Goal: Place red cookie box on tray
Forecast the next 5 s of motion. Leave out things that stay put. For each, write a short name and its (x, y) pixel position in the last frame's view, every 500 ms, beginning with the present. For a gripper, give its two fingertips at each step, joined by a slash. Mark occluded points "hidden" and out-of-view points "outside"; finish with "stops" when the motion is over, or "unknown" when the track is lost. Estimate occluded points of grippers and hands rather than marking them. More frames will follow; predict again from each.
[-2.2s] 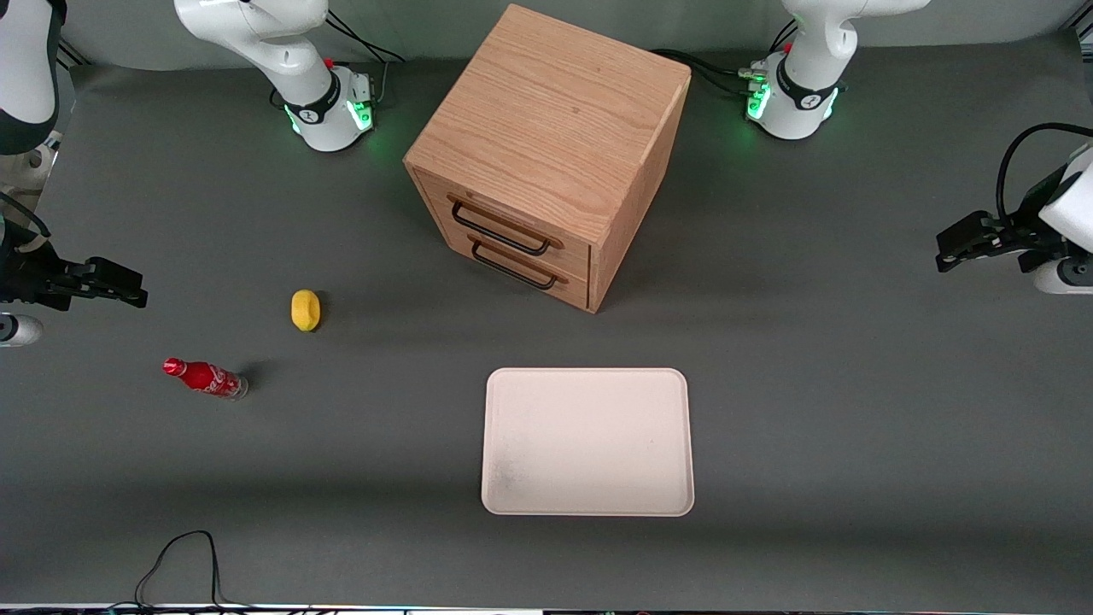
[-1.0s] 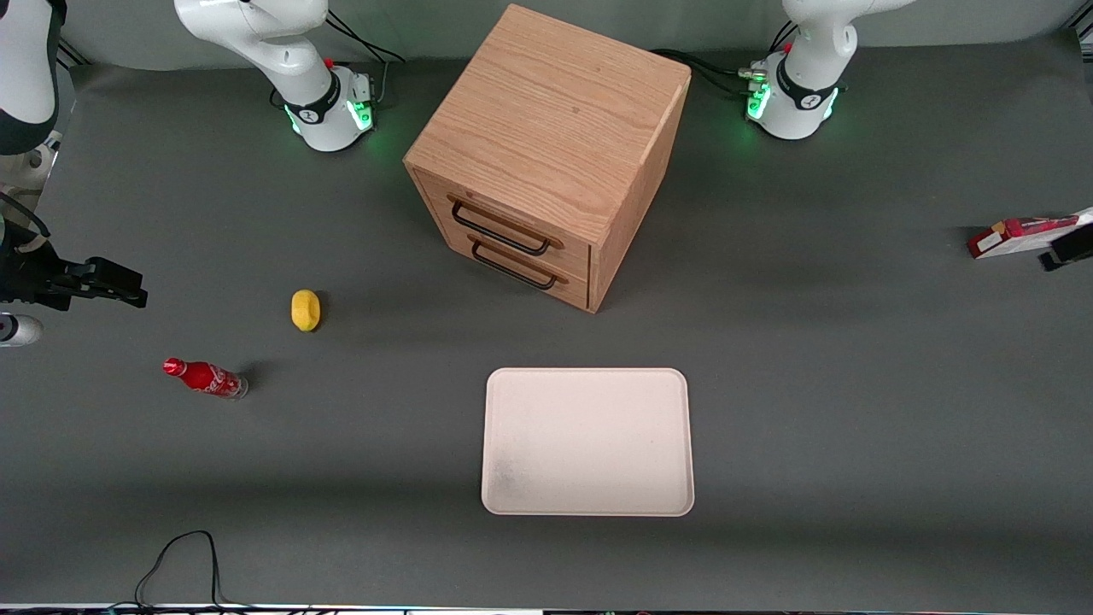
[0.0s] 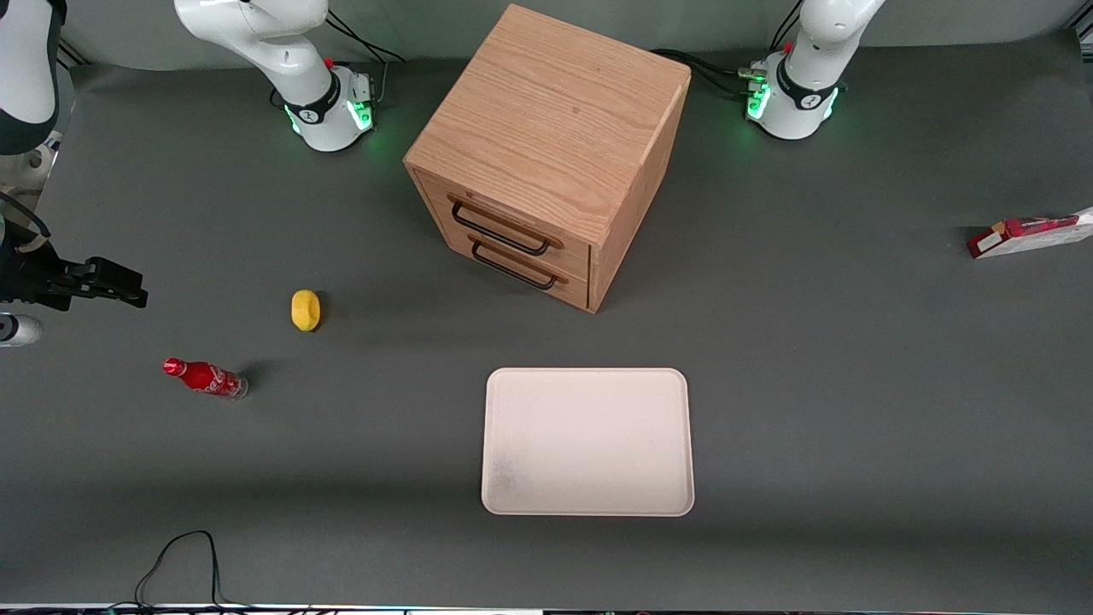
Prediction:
red cookie box: (1031, 234) (1031, 234) (1031, 234) (1031, 234) (1031, 234) (1031, 234) (1031, 234) (1032, 236) (1037, 237) (1061, 225) (1091, 198)
gripper: outside outside outside outside outside (1085, 240)/(1067, 200) (1067, 248)/(1049, 209) (1051, 243)/(1041, 219) (1045, 232)/(1045, 231) (1081, 220)/(1081, 219) outside

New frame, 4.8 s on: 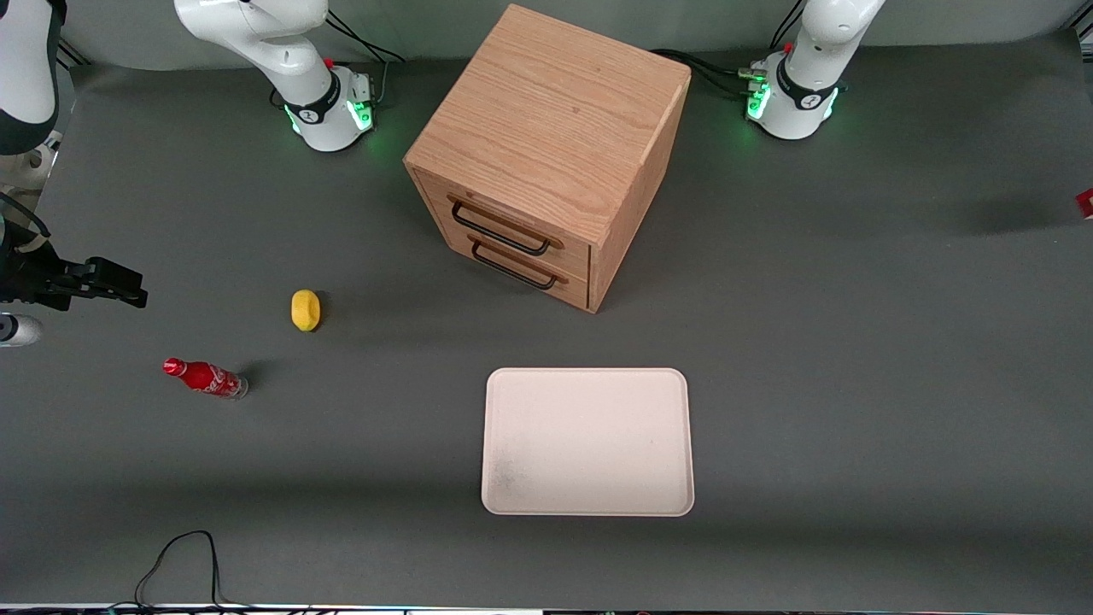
red cookie box: (1091, 198) hidden (1091, 248) (1019, 304) (907, 321) (785, 320) (723, 334) (686, 376) (673, 400) (669, 418) (668, 424)
gripper: outside outside outside (1050, 300)/(1052, 298) (830, 309)/(832, 308) (763, 307)/(765, 307) (730, 313)/(731, 313) (684, 363)/(686, 363) (668, 400)/(669, 400) (665, 410)/(667, 410) (671, 420)/(672, 420)

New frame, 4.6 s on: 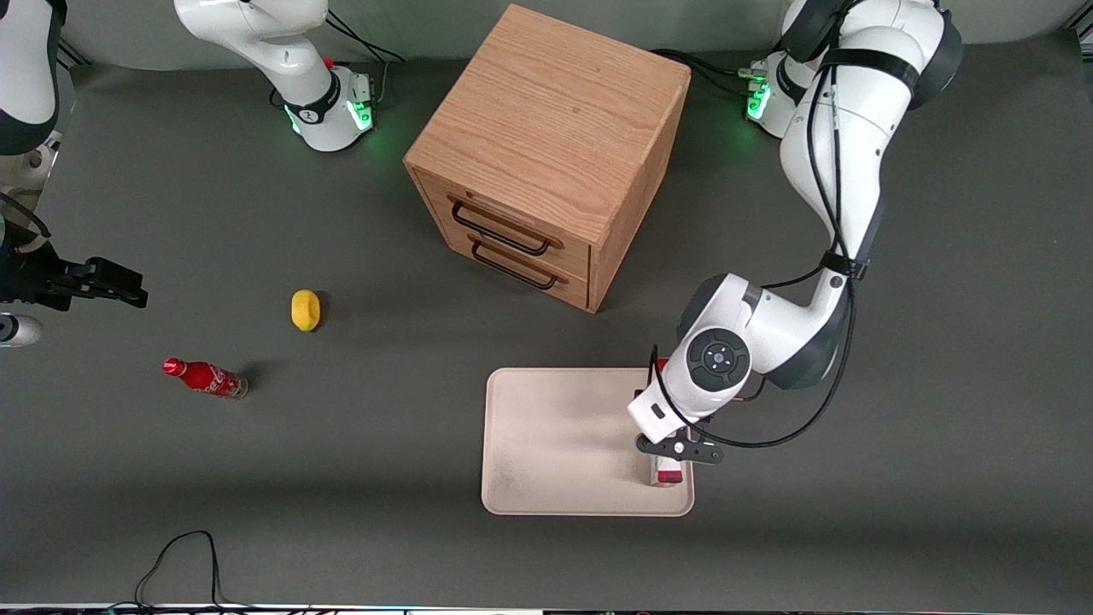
gripper: (665, 412)/(666, 412) (672, 421)/(674, 422) (666, 422)/(672, 422) (657, 405)/(704, 409) (705, 320)/(773, 321) (829, 249)/(903, 252) (906, 239)/(980, 242) (935, 247)/(1008, 248) (930, 250)/(1004, 252) (933, 251)/(1008, 254) (928, 244)/(1002, 247)

